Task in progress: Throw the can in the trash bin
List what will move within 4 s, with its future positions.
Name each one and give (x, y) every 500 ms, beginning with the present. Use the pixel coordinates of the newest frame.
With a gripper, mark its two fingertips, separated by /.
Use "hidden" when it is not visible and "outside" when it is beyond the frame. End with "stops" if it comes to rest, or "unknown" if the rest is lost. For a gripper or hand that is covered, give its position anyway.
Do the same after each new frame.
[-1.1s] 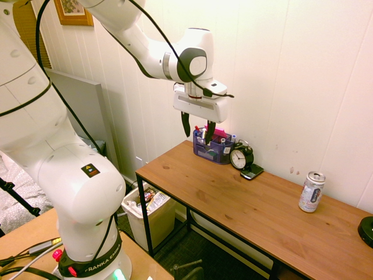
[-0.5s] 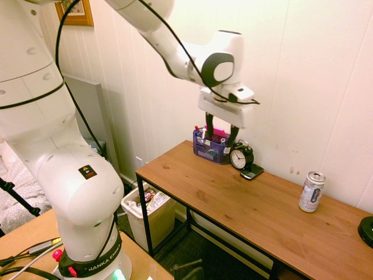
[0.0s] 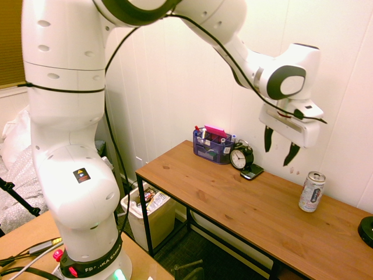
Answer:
silver drink can: (312, 192) (312, 192) (312, 192) (311, 190) (312, 186) (285, 153) (212, 137) (138, 126) (137, 131)
gripper: (287, 165)/(270, 152) (309, 184)/(293, 170) (318, 189)/(302, 175) (319, 186)/(306, 175) (319, 181)/(308, 173) (302, 151)/(288, 144) (212, 130)/(200, 128) (141, 116)/(130, 114) (140, 123)/(131, 122)

